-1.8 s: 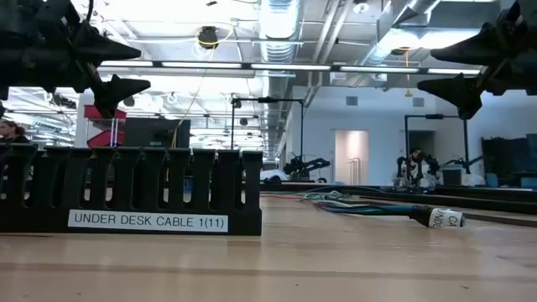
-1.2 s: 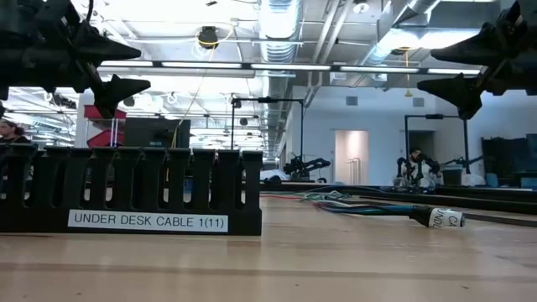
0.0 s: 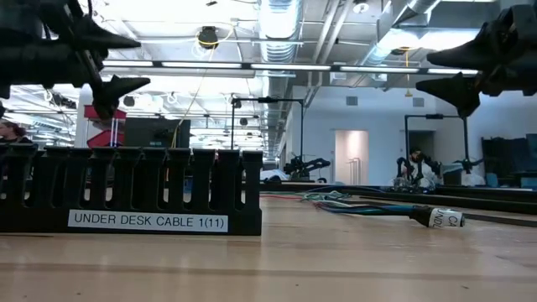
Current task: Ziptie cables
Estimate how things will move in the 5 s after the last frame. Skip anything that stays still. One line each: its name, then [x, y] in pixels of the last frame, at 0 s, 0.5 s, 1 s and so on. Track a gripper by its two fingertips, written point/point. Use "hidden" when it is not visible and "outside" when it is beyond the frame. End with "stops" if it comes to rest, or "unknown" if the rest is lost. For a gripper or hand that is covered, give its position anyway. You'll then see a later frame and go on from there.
left gripper: [141, 44]/[151, 81] [153, 69]/[152, 103] [158, 58]/[157, 94] [160, 51]/[160, 85] [162, 56]/[160, 89] [164, 68]/[159, 101] [156, 0]/[158, 28] [176, 13]/[173, 43] [201, 44]/[195, 73] [207, 41]/[200, 72] [208, 29]/[201, 63]
right gripper: [426, 57]/[415, 85] [419, 58]/[414, 93] [446, 12]/[443, 20] outside outside outside [399, 4]/[404, 33] [388, 59]/[388, 77] [358, 83]/[397, 98] [370, 121]/[401, 127] [394, 159]/[409, 161]

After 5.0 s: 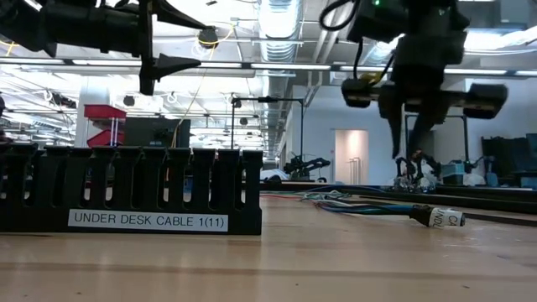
left gripper: [208, 29]/[201, 63] [205, 40]/[196, 73] [204, 45]/[196, 77] [204, 46]/[195, 79] [203, 47]/[194, 81] [203, 48]/[194, 81] [203, 50]/[193, 83] [203, 52]/[193, 85] stops
right gripper: [394, 159]/[409, 161] [331, 163]/[340, 167] [338, 154]/[350, 159] [340, 168]/[349, 173] [342, 182]/[348, 187] [340, 196]/[346, 199] [335, 200]/[343, 203] [334, 199]/[342, 202] [335, 199]/[343, 202] [336, 200]/[344, 202] [332, 199]/[339, 201]

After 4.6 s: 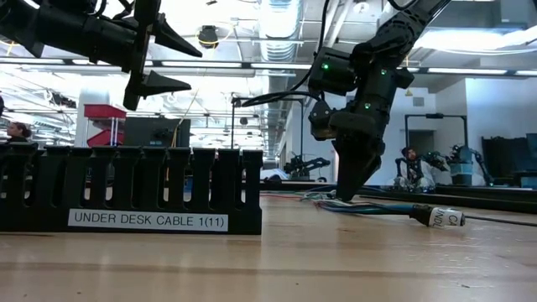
black zip tie: [443, 213] [439, 208] [435, 200] [422, 169] [377, 125] [341, 76] [326, 48] hidden hidden hidden hidden
left gripper: [202, 55]/[192, 88] [202, 56]/[192, 89] [202, 57]/[191, 89] [202, 54]/[192, 86] [211, 28]/[206, 63] [277, 28]/[271, 42] [306, 41]/[294, 71] [319, 24]/[310, 63] [332, 0]/[327, 41] [329, 0]/[324, 39] [328, 6]/[322, 39]
right gripper: [336, 200]/[344, 202] [331, 199]/[338, 201] [325, 199]/[331, 200] [334, 160]/[338, 163] [311, 90]/[315, 93] [297, 34]/[300, 38] [292, 9]/[295, 12] [293, 3]/[296, 5] [295, 0]/[297, 0] [294, 0]/[296, 0] [286, 0]/[288, 0]

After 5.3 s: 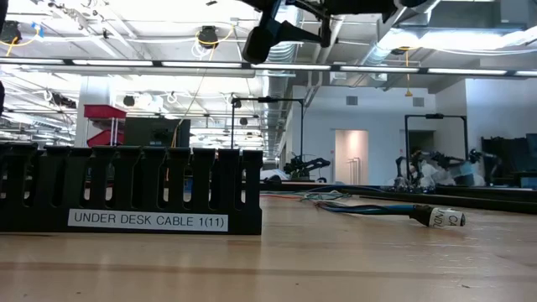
black zip tie: [299, 5] [303, 6] [307, 8] [297, 5] [296, 10] [292, 9] [289, 6] [287, 4] [284, 1] stops
left gripper: [330, 16]/[323, 40] [331, 17]/[329, 37] [333, 18]/[335, 34] [336, 13]/[338, 22] outside outside [296, 0]/[296, 0] [292, 0]/[292, 0] [289, 0]/[289, 0] stops
right gripper: [275, 0]/[277, 0] [276, 0]/[278, 0] [277, 0]/[279, 0] [278, 0]/[279, 0] [282, 6]/[283, 9] [282, 7]/[284, 11] [281, 3]/[282, 6] [280, 2]/[281, 3] stops

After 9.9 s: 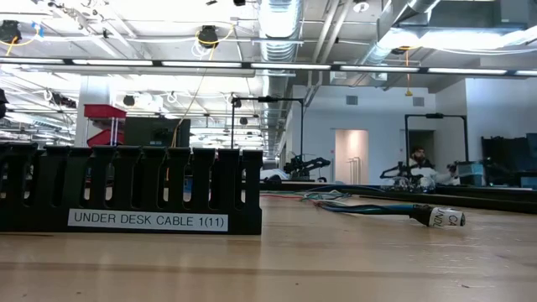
black zip tie: hidden hidden [273, 38] [270, 16] [268, 20] [265, 20] [264, 14] [267, 8] [271, 3] stops
left gripper: [280, 0]/[280, 0] [279, 0]/[279, 0] [248, 0]/[248, 0] [254, 23]/[252, 31] [254, 33]/[249, 47] [254, 34]/[245, 52] [260, 30]/[249, 51] [265, 23]/[255, 41] [270, 18]/[261, 37] stops

